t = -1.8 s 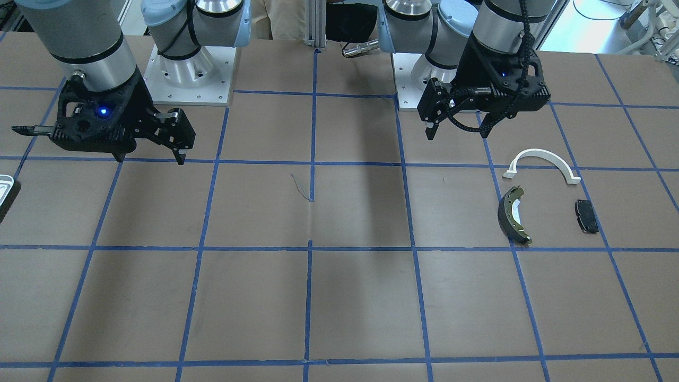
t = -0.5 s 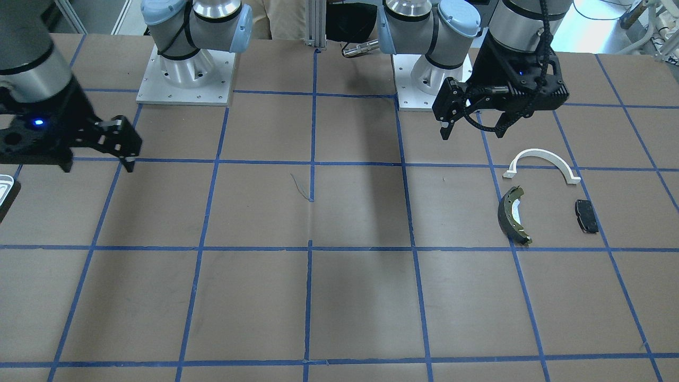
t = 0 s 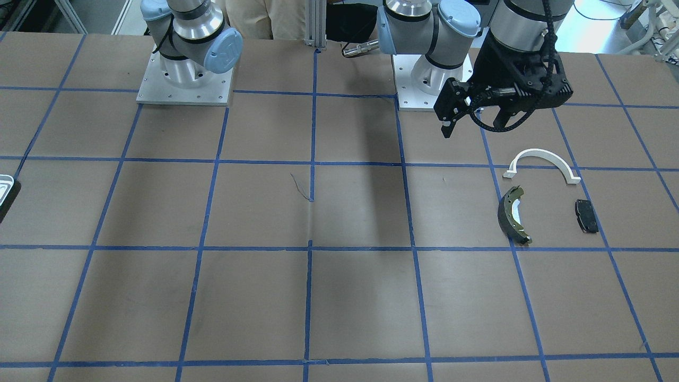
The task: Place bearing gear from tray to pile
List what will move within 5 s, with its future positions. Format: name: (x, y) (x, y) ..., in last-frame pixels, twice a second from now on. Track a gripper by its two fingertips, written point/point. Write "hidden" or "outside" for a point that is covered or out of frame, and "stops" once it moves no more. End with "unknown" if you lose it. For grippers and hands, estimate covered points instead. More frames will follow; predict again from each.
robot's right gripper: outside outside outside outside outside outside outside (50, 241)/(38, 241) (204, 234)/(193, 234) (298, 228)/(288, 228) (328, 221)/(318, 221)

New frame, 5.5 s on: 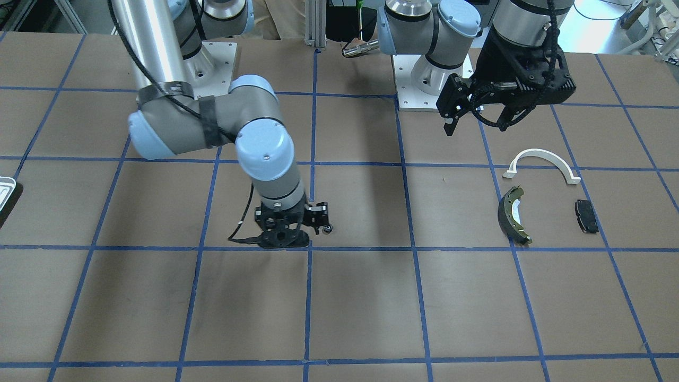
robot's left gripper: (497, 129)/(449, 133) (471, 152)/(426, 156) (396, 200)/(356, 204) (355, 216)/(318, 220) (347, 217)/(311, 221) (345, 221)/(309, 224) (338, 224)/(315, 226) (332, 227)/(323, 228) (373, 233)/(363, 234) (446, 223)/(435, 223) (517, 215)/(507, 215)
robot's right gripper: (314, 229)/(285, 231) (186, 244)/(141, 251) (35, 229)/outside outside outside outside outside outside outside outside outside

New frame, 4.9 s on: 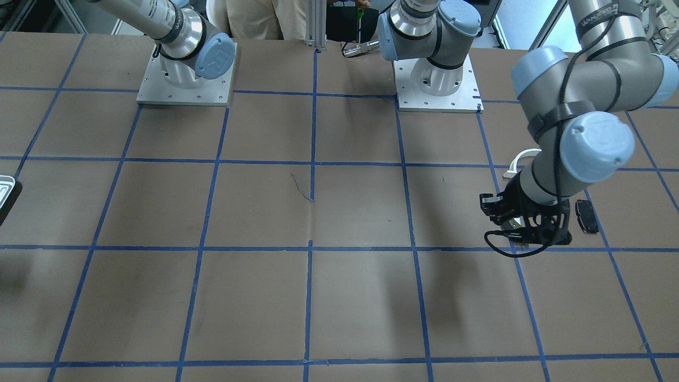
robot's left gripper: (509, 216)/(498, 216) (558, 210)/(549, 210) (559, 213)/(550, 212) (572, 213)/(545, 211) (590, 218)/(552, 213) (585, 199)/(542, 195) (525, 156)/(476, 157) (463, 142)/(416, 143) (403, 184)/(362, 187) (361, 206)/(324, 208) (351, 211)/(316, 212)
robot's right gripper: outside (28, 259)/(16, 266) (161, 254)/(149, 258) (285, 228)/(275, 229) (327, 214)/(317, 214) (333, 219)/(318, 219) (279, 229)/(234, 229) (194, 174)/(139, 174) (178, 150)/(123, 147) (181, 153)/(126, 150) (180, 156)/(126, 154)

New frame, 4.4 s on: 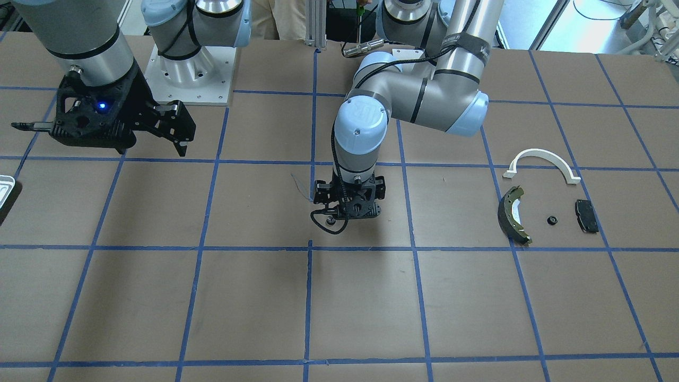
robot's left gripper: (367, 203)/(330, 206) (352, 210)/(316, 212) (349, 214)/(316, 216) (336, 219)/(326, 219) (339, 222)/(330, 222) (405, 208)/(394, 209) (517, 188)/(506, 187) (566, 194)/(556, 193) (550, 201)/(541, 200) (548, 207)/(540, 206) (558, 207)/(533, 205)

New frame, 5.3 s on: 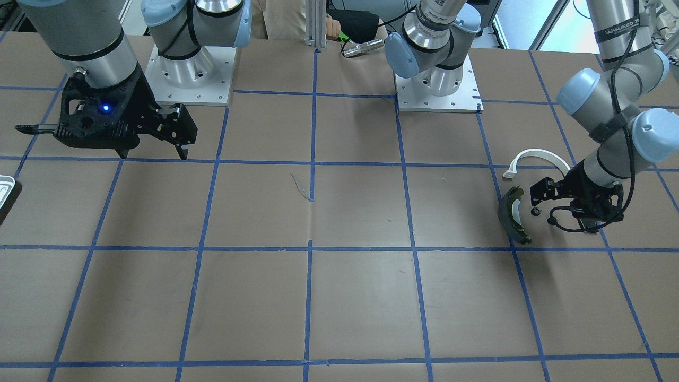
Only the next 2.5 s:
robot's left gripper: (567, 207)/(532, 203) (560, 184)/(519, 182) (507, 139)/(459, 138) (492, 115)/(444, 114) (487, 118)/(437, 118) (486, 126)/(435, 127)

